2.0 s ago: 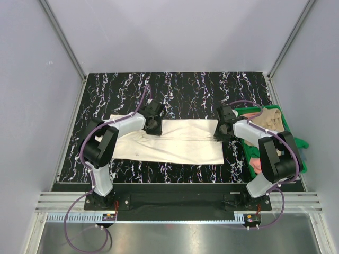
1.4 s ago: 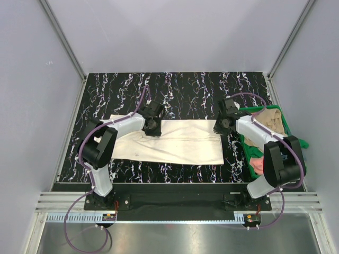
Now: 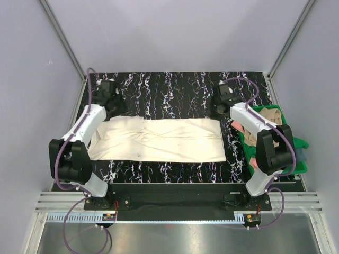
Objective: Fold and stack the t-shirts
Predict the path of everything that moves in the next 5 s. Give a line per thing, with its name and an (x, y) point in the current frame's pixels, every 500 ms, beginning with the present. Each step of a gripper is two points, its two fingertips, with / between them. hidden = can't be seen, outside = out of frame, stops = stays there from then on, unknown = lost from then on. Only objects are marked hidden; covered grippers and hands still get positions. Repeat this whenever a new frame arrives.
robot's left gripper: (120, 114)/(127, 112) (96, 124)/(102, 120) (106, 119)/(111, 116) (108, 118)/(112, 115) (111, 117)/(114, 115) (114, 114)/(114, 114) (116, 107)/(116, 107) (119, 123)/(119, 123) (116, 131)/(116, 131) (118, 142)/(118, 142) (117, 145)/(117, 145)
robot's right gripper: (206, 116)/(210, 118) (154, 117)/(158, 118) (145, 116)/(150, 117) (148, 117)/(152, 118) (150, 117)/(155, 118) (150, 116)/(155, 116) (150, 113)/(155, 113) (146, 117)/(151, 117) (146, 131)/(152, 130) (149, 138)/(156, 136) (143, 135)/(148, 135)

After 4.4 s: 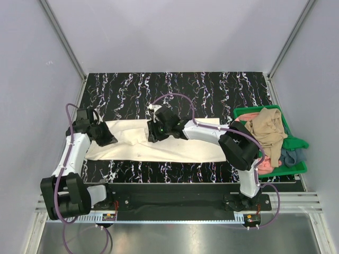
robot's left gripper: (117, 141)/(117, 141) (117, 145)/(117, 145) (117, 145)/(117, 145) (117, 145)/(117, 145) (117, 145)/(117, 145) (112, 143)/(112, 143) (112, 147)/(112, 147) (106, 150)/(106, 150) (111, 151)/(111, 151) (112, 150)/(112, 150) (107, 143)/(107, 143)
robot's right gripper: (149, 140)/(155, 138) (144, 135)/(149, 134) (142, 136)/(147, 136) (142, 137)/(147, 137) (144, 137)/(146, 137) (146, 136)/(146, 136) (151, 142)/(151, 142) (147, 143)/(147, 143) (147, 145)/(147, 145) (143, 139)/(143, 139) (144, 133)/(144, 133)

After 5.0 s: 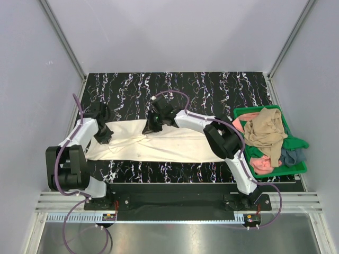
robot's left gripper: (107, 143)/(107, 143) (106, 139)/(106, 139) (99, 138)/(105, 134) (96, 139)/(102, 134) (103, 143)/(108, 139) (110, 151)/(117, 145) (111, 153)/(118, 147) (115, 150)/(115, 150) (109, 148)/(109, 148) (108, 155)/(113, 151) (95, 137)/(101, 133)
robot's right gripper: (144, 133)/(144, 133) (139, 125)/(142, 126) (145, 128)/(149, 129) (158, 137)/(161, 137) (150, 136)/(155, 137) (141, 131)/(146, 130) (141, 133)/(147, 132) (143, 129)/(148, 128) (145, 133)/(147, 132) (147, 135)/(149, 135) (153, 129)/(156, 130)

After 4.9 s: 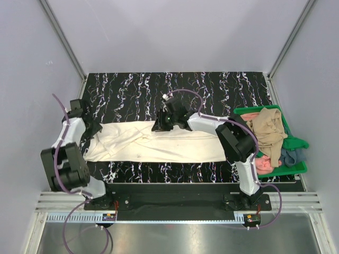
cream t-shirt: (157, 141) (157, 141) (157, 139) (158, 137) (158, 137) (157, 134) (162, 126) (163, 124) (163, 124) (162, 124) (157, 128)
robot's left gripper: (94, 137)/(100, 132) (93, 129)/(98, 125) (93, 126)/(95, 124) (92, 112)/(96, 108) (106, 125)/(111, 122) (107, 127)/(112, 124) (126, 93)/(130, 89) (131, 90)/(136, 85) (171, 129)/(173, 128) (171, 147)/(173, 146) (141, 156)/(148, 155)
robot's right gripper: (152, 130)/(156, 131) (164, 123)/(167, 124) (172, 120)/(174, 121) (175, 118)/(178, 119) (189, 129)/(192, 130) (198, 134)/(202, 135) (200, 112)/(205, 114) (200, 117)/(205, 119) (204, 115)/(209, 116) (205, 124)/(210, 125) (203, 146)/(211, 148)

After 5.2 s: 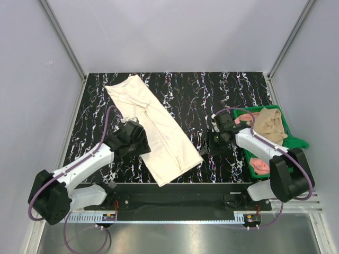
cream t-shirt: (155, 130) (155, 130) (154, 130) (154, 131) (153, 130) (153, 129) (158, 128) (167, 134) (172, 135) stops
robot's left gripper: (141, 152)/(150, 150) (128, 143)/(135, 140) (119, 129)/(124, 126) (115, 109)/(120, 105) (109, 106)/(113, 103) (119, 94)/(119, 94) (128, 90)/(128, 90) (139, 94)/(139, 94) (147, 97)/(147, 97) (147, 96)/(149, 94) (141, 106)/(145, 103)
robot's right gripper: (201, 153)/(208, 155) (198, 155)/(205, 157) (198, 157)/(200, 158) (198, 160)/(198, 160) (197, 159)/(197, 159) (195, 158)/(195, 158) (195, 158)/(195, 158) (200, 169)/(200, 169) (204, 172)/(204, 172) (204, 173)/(207, 176) (196, 130)/(201, 132)

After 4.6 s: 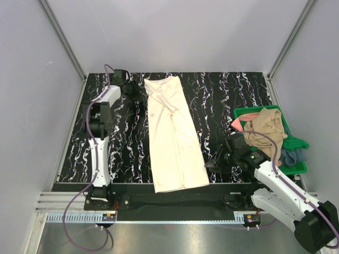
robot's left gripper: (143, 98)/(146, 95) (141, 104)/(146, 101) (143, 100)/(148, 97) (146, 96)/(149, 95) (149, 95)/(149, 95) (145, 91)/(148, 89) (133, 112)/(139, 108) (151, 156)/(157, 154) (149, 158)/(155, 156) (146, 160)/(152, 158) (145, 161)/(152, 159)
robot's right gripper: (205, 165)/(209, 169) (192, 114)/(198, 116) (184, 91)/(189, 92) (181, 89)/(186, 90) (184, 88)/(184, 88) (191, 87)/(191, 87) (195, 98)/(200, 102) (192, 145)/(197, 146) (177, 169)/(182, 169) (176, 177)/(181, 177) (177, 177)/(179, 177)

